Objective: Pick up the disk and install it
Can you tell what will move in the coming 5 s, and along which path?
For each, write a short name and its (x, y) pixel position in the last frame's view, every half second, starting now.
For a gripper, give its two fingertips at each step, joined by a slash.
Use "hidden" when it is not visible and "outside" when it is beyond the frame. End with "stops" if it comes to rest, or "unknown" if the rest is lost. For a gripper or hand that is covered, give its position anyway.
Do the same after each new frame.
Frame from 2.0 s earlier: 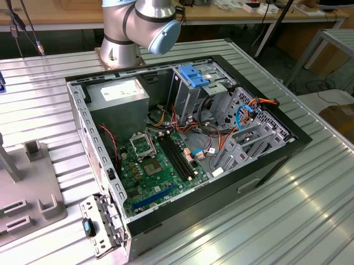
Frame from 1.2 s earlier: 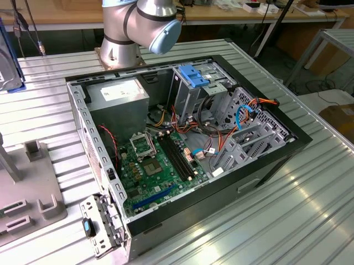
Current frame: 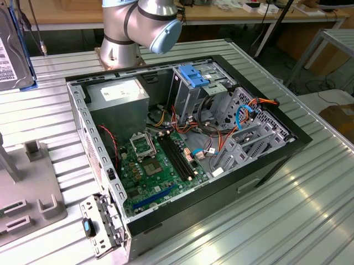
hard disk in blue caddy: (0, 45) (0, 44) (1, 44) (2, 44) (7, 43) (15, 43) (27, 42) (44, 40) (60, 39) (77, 38) (93, 38)
black Robotiq gripper: outside outside outside outside outside outside outside (25, 7)/(23, 14) (37, 6)/(36, 14) (57, 6)/(57, 13) (76, 6)/(77, 13)

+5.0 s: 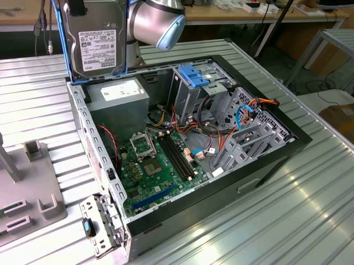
hard disk in blue caddy: (93, 38) (97, 37) (103, 37) (109, 36) (115, 36) (123, 35) (132, 35) (148, 34) (161, 33) (172, 32) (179, 32)
black Robotiq gripper: (76, 6)/(77, 13) (80, 6)/(81, 13) (87, 6)/(89, 13) (93, 6)/(95, 13) (100, 6)/(103, 13) (108, 6)/(112, 13) (117, 6)/(121, 13) (135, 6)/(140, 13) (150, 5)/(155, 12) (163, 5)/(169, 12) (170, 5)/(177, 12)

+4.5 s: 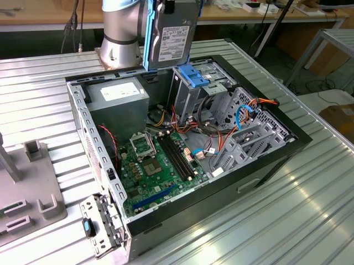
hard disk in blue caddy: (172, 32) (179, 32) (182, 33) (185, 35) (187, 38) (189, 40) (192, 43) (194, 45) (195, 46) (197, 48) (202, 53)
black Robotiq gripper: (163, 5)/(169, 12) (170, 5)/(177, 12) (174, 6)/(180, 13) (176, 8)/(184, 16) (179, 11)/(186, 18) (182, 13)/(189, 21) (184, 16)/(192, 23) (186, 19)/(194, 26) (188, 20)/(196, 27) (190, 22)/(198, 29) (195, 27)/(203, 34)

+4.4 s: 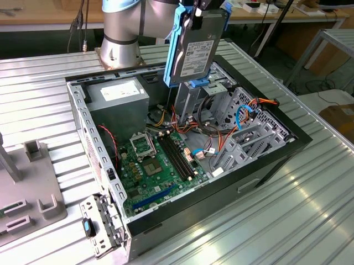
hard disk in blue caddy: (196, 47) (201, 52) (206, 58) (211, 63) (216, 69) (219, 72) (220, 73) (221, 74) (222, 76) (226, 77) (237, 81)
black Robotiq gripper: (189, 20)/(196, 28) (194, 26)/(202, 33) (200, 31)/(208, 39) (206, 37)/(214, 44) (211, 42)/(220, 50) (214, 45)/(223, 53) (216, 46)/(224, 54) (217, 48)/(226, 56) (218, 49)/(227, 57) (222, 51)/(231, 59) (237, 54)/(246, 63)

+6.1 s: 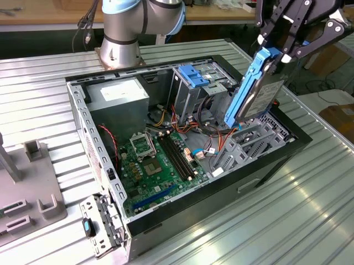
hard disk in blue caddy: (262, 88) (267, 95) (269, 99) (269, 100) (266, 105) (265, 107) (264, 109) (263, 111) (261, 115) (258, 119) (255, 123)
black Robotiq gripper: (268, 62)/(278, 71) (274, 70)/(284, 79) (277, 75)/(288, 84) (278, 76)/(288, 85) (274, 81)/(285, 90) (273, 84)/(283, 93) (272, 87)/(282, 96) (271, 89)/(281, 98) (269, 94)/(278, 102) (265, 99)/(275, 107) (262, 104)/(272, 112)

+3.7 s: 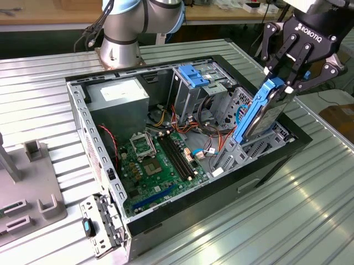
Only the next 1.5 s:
hard disk in blue caddy: (262, 112) (260, 116) (257, 121) (254, 125)
black Robotiq gripper: (270, 91)/(280, 99) (267, 96)/(277, 104) (264, 101)/(274, 109) (261, 106)/(270, 114)

